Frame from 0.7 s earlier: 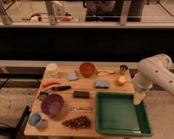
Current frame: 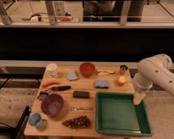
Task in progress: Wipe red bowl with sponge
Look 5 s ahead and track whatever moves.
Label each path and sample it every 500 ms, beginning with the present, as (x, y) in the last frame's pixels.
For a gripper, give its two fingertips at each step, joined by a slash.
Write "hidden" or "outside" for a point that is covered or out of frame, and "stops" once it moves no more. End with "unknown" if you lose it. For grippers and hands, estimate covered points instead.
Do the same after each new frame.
robot's right gripper: (136, 102)/(131, 82) (136, 102)/(131, 82) (136, 102)/(131, 82) (136, 102)/(131, 82) (136, 102)/(130, 82) (127, 102)/(121, 82) (124, 102)/(118, 82) (118, 103)/(112, 83) (111, 102)/(105, 82) (109, 102)/(103, 82) (107, 101)/(101, 81)

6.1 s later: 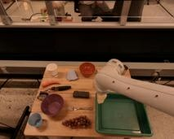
robot's right gripper: (100, 100)/(94, 81) (98, 98)/(92, 79) (97, 95)/(92, 77) (99, 91)/(93, 73) (100, 87)/(95, 70) (102, 84)/(98, 68) (101, 83)/(98, 67) (101, 85)/(98, 69) (102, 87)/(100, 72) (103, 89)/(101, 74) (104, 90)/(102, 76)

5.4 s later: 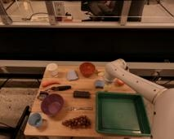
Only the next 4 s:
robot's right gripper: (104, 91)/(102, 76) (105, 91)/(103, 77) (105, 91)/(103, 76) (103, 90)/(101, 76) (105, 90)/(103, 76) (105, 90)/(104, 76) (105, 89)/(104, 79) (105, 85)/(105, 82) (106, 81)/(106, 80)

